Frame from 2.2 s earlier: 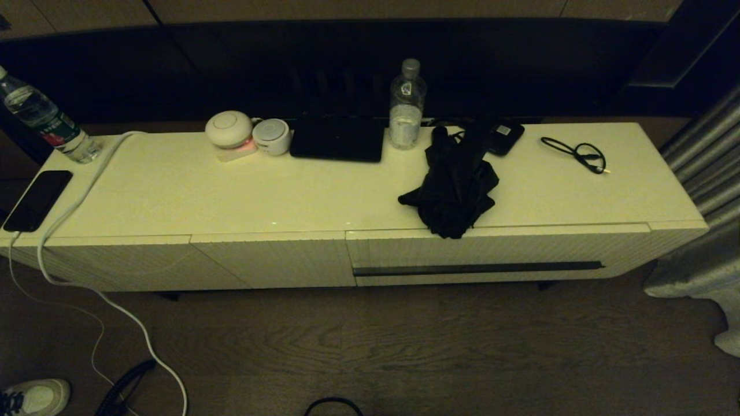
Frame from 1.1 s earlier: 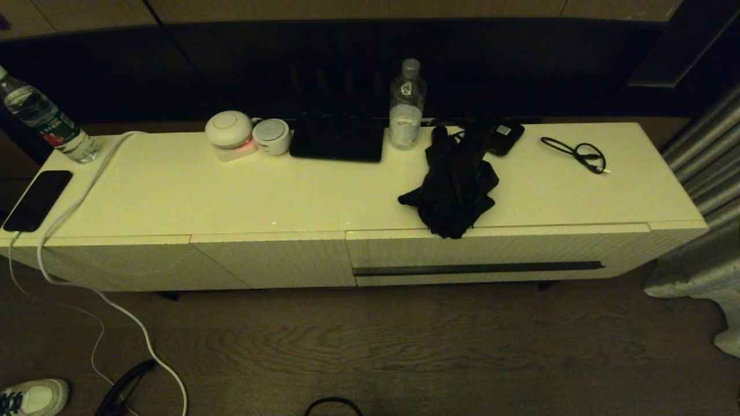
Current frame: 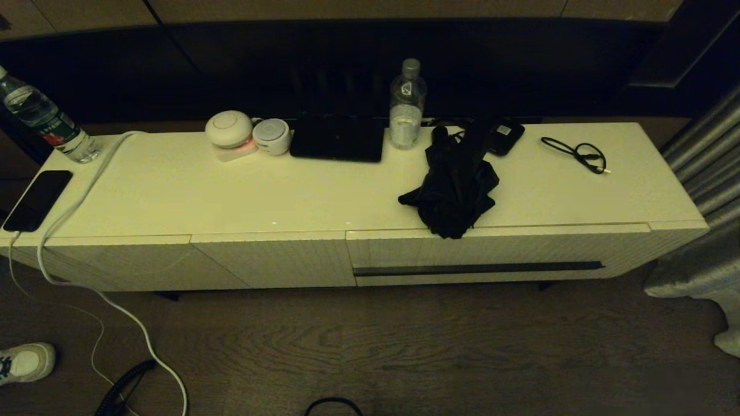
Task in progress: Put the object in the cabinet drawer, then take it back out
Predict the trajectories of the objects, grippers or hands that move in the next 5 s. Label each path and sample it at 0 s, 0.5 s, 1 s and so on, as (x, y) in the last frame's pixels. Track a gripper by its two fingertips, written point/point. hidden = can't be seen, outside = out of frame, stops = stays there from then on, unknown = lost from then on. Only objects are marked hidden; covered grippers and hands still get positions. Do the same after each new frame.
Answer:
robot's right gripper: outside (605, 237)/(606, 235) (546, 281)/(546, 279) (531, 303)/(531, 302) (530, 328)/(524, 306) (526, 337)/(515, 295) (521, 328)/(511, 282) (513, 319)/(508, 272) (513, 311)/(510, 266) (511, 305)/(509, 261) (509, 302)/(508, 258)

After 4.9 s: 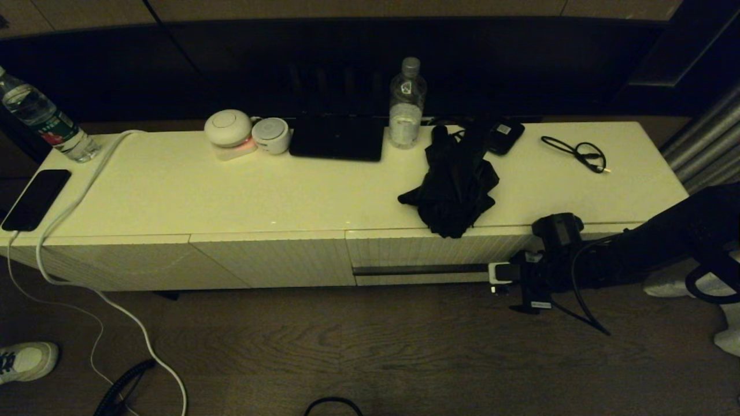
white drawer with dark handle: (483, 223) (483, 223) (483, 223) (483, 223) (483, 223) (483, 223) (483, 223) (483, 223) (485, 231) (490, 250) (492, 257)
robot's right gripper: (510, 302)/(508, 259) (511, 306)/(508, 261) (528, 334)/(521, 283) (517, 314)/(517, 267) (509, 309)/(510, 264) (508, 299)/(510, 256) (508, 305)/(510, 261) (510, 312)/(510, 268) (515, 329)/(514, 283) (527, 356)/(523, 305) (541, 376)/(536, 321)

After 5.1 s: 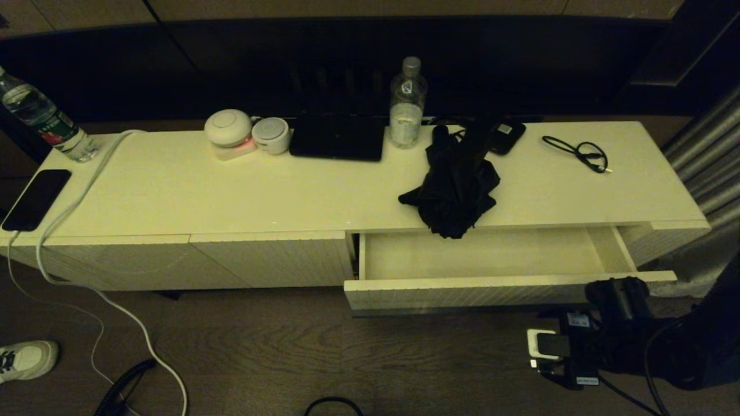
white drawer with dark handle: (493, 258) (493, 258) (493, 258) (493, 258) (493, 258) (493, 259) (494, 262) (495, 266) (498, 278) (501, 290) (503, 295)
robot's right gripper: (544, 378)/(539, 321) (570, 377)/(567, 313) (623, 350)/(621, 317) (588, 277)/(588, 276) (535, 256)/(535, 255) (521, 254)/(521, 253) (521, 259)/(521, 258) (527, 290)/(527, 289) (535, 317)/(535, 316) (543, 340)/(543, 339) (546, 345)/(546, 344)

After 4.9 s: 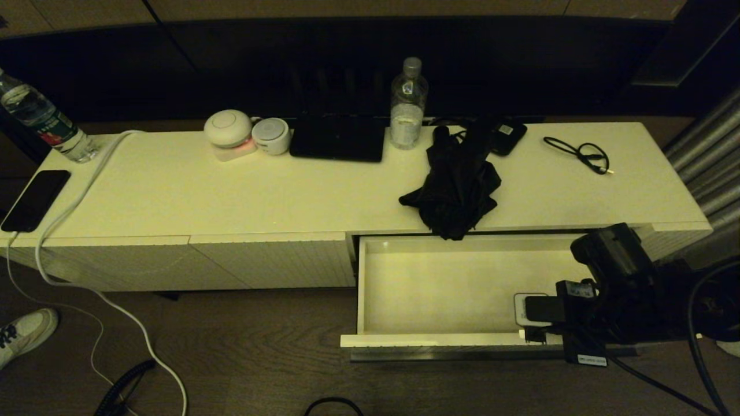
robot's right gripper: (546, 345)/(546, 343) (547, 325)/(547, 324) (577, 270)/(578, 268) (558, 218)/(559, 217) (489, 175)/(491, 176) (463, 196)/(485, 199) (447, 201)/(493, 206) (433, 186)/(483, 188) (430, 193)/(482, 194) (437, 201)/(471, 201) (452, 210)/(461, 210)

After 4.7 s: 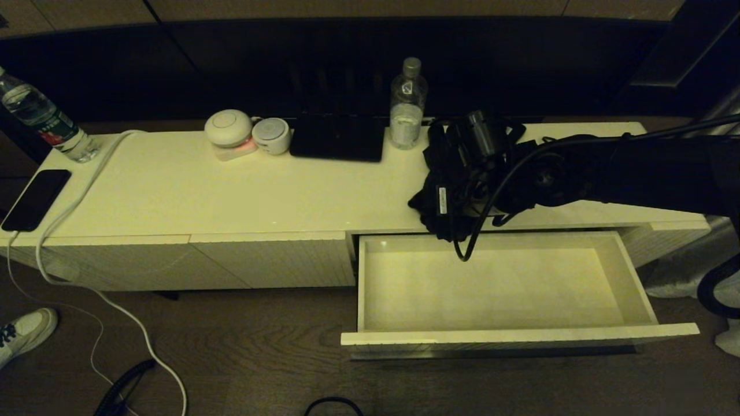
black folding umbrella: (453, 185) (468, 201) (488, 221) (523, 260) (550, 294) (537, 292) (522, 288) (509, 286) stops
robot's right gripper: (442, 203)/(465, 203) (464, 216)/(473, 215) (498, 231)/(502, 229) (553, 254)/(555, 250) (579, 299)/(579, 294) (562, 293)/(562, 289) (542, 290)/(542, 286) (536, 294)/(537, 260) (558, 311)/(561, 257) (613, 375)/(615, 332) outside

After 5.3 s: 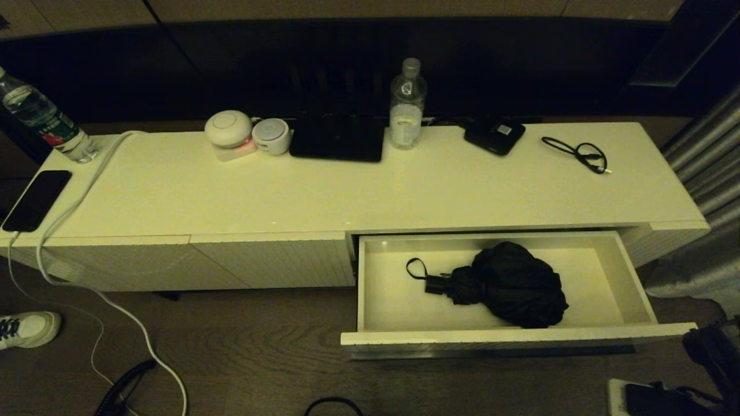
black folding umbrella: (506, 285) (506, 285) (505, 280) (503, 274) (499, 264) (495, 253) (491, 243) (486, 233) (482, 223) (478, 214) hidden
white drawer with dark handle: (503, 295) (503, 295) (502, 290) (501, 285) (498, 275) (495, 264) (493, 255) (490, 247) (488, 238) (485, 230) (484, 226)
robot's right gripper: outside (573, 387)/(573, 386) (563, 356)/(563, 355) (555, 341)/(556, 340) (548, 316)/(549, 315) (545, 301)/(546, 300) (540, 287)/(541, 287) (532, 278)/(532, 278) (524, 264)/(525, 264) (514, 254)/(514, 253) (511, 248)/(512, 247)

